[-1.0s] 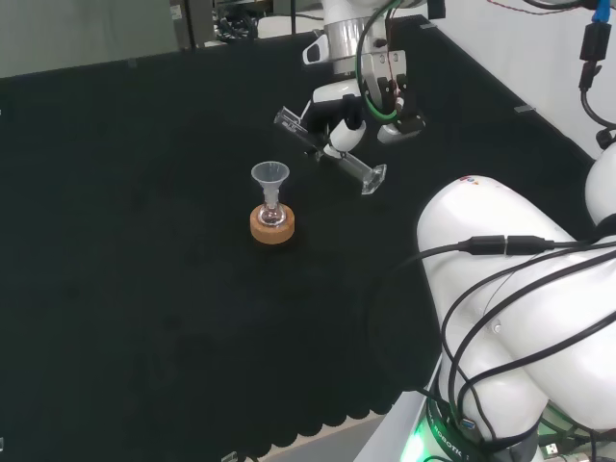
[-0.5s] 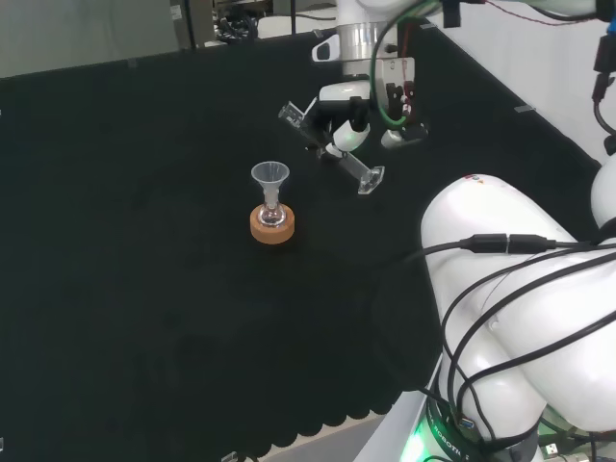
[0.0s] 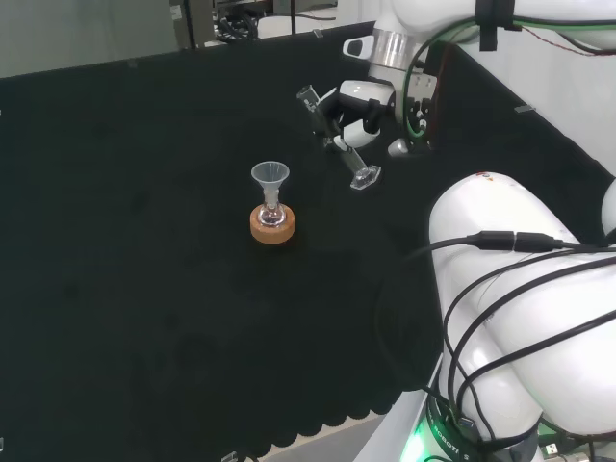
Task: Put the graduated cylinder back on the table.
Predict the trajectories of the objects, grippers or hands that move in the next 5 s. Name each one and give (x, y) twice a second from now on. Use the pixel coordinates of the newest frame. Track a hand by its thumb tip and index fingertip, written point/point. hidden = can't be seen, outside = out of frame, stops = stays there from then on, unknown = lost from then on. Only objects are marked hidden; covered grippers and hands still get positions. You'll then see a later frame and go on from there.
five-fingered robot hand: (326, 143)/(318, 120) (326, 138)/(320, 114) (323, 133)/(320, 113) (325, 134)/(321, 112) (323, 139)/(321, 117) (320, 141)/(320, 120) (320, 143)/(320, 122) (318, 146)/(317, 125) (317, 147)/(316, 122) (317, 148)/(320, 112) (323, 140)/(332, 99)

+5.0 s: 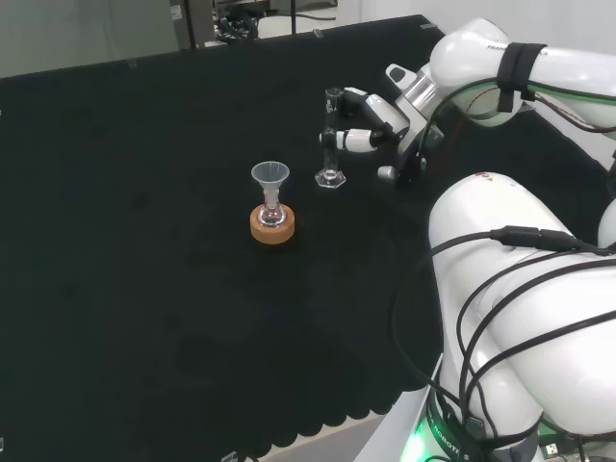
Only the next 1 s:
five-fingered robot hand: (323, 140)/(332, 99) (336, 112)/(346, 61) (348, 84)/(360, 23)

